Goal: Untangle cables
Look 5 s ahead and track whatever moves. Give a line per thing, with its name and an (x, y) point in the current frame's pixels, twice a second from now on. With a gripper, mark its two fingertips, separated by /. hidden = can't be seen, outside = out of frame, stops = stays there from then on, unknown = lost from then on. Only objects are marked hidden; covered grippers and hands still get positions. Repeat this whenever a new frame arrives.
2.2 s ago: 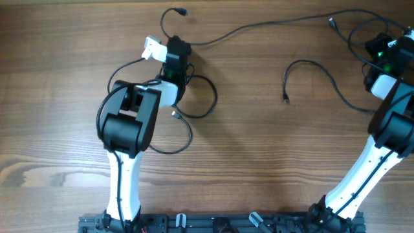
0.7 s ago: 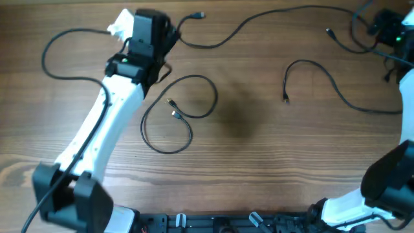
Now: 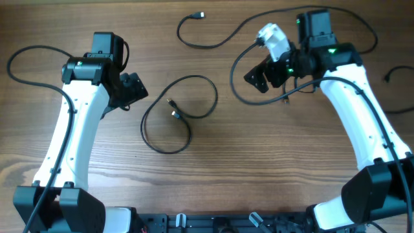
thin black cable: (179, 113) (179, 113) (179, 113) (179, 113) (179, 113) (183, 112) (187, 111) (192, 110) (197, 110) stops
robot's left gripper: (106, 110)/(137, 95) (111, 123)/(143, 111) (115, 131)/(146, 120) (121, 131)/(151, 119) (121, 131)/(151, 120) (121, 131)/(151, 120) (122, 130)/(152, 119) (140, 124)/(169, 113) (147, 118)/(176, 109) (148, 116)/(176, 107) (142, 115)/(171, 107)
robot's right gripper: (245, 78)/(266, 58) (224, 100)/(230, 69) (210, 120)/(208, 92) (202, 127)/(198, 102) (199, 123)/(197, 108) (198, 117)/(198, 116) (217, 94)/(217, 93) (211, 82)/(212, 81) (216, 104)/(227, 84) (216, 109)/(227, 98) (212, 112)/(221, 103)

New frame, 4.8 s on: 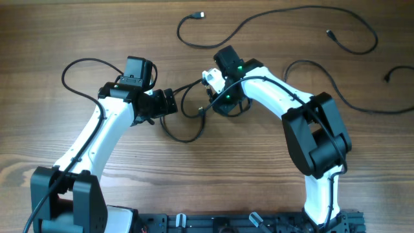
thin black cable: (200, 110) (200, 109) (200, 109) (197, 108) (202, 111) (227, 117) (251, 123) (287, 123) (304, 124) (308, 125) (319, 128)
robot's left gripper: (145, 115)/(174, 106) (137, 119)/(167, 111) (136, 133)/(165, 123) (144, 131)/(161, 124) (153, 128)/(153, 128) (172, 124)/(173, 124) (213, 139)/(213, 139) (232, 134)/(232, 134) (236, 138)/(236, 138) (239, 138)/(239, 139) (241, 141)/(241, 141)
robot's right gripper: (215, 110)/(224, 101) (216, 106)/(217, 105) (212, 102)/(212, 102) (210, 101)/(210, 101) (212, 104)/(212, 104) (239, 86)/(239, 86) (299, 85)/(299, 85) (374, 89)/(375, 89) (363, 77)/(364, 77) (362, 79)/(363, 79) outside

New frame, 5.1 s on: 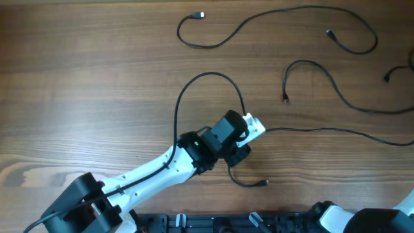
thin black cable: (327, 130) (330, 145) (335, 148) (336, 148) (334, 145) stops
robot's left gripper: (246, 142)/(246, 142) (253, 154)/(253, 154) (260, 150)/(260, 150) (263, 145)/(265, 149) (257, 134)/(271, 160) (260, 129)/(277, 157) (250, 107)/(274, 128) (167, 90)/(200, 93) (128, 100)/(160, 91) (128, 100)/(160, 91) (127, 107)/(159, 97)
robot's right gripper: outside outside outside outside outside outside outside (347, 54)/(377, 62) (290, 57)/(326, 52) stops

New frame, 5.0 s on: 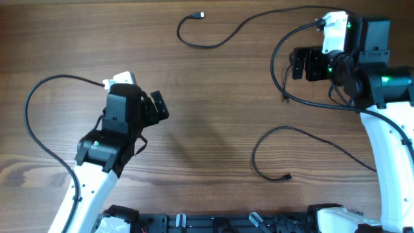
robot's left gripper: (127, 107)/(159, 97) (112, 118)/(142, 109) (104, 123)/(131, 116) (110, 126)/(140, 121) stops
robot's right gripper: (291, 57)/(327, 52) (291, 57)/(327, 52) (291, 57)/(327, 52) (291, 57)/(327, 52) (291, 57)/(327, 52) (291, 57)/(328, 52) (293, 50)/(331, 44) (281, 83)/(314, 77) (280, 116)/(311, 110) (287, 123)/(320, 117) (288, 123)/(323, 116)

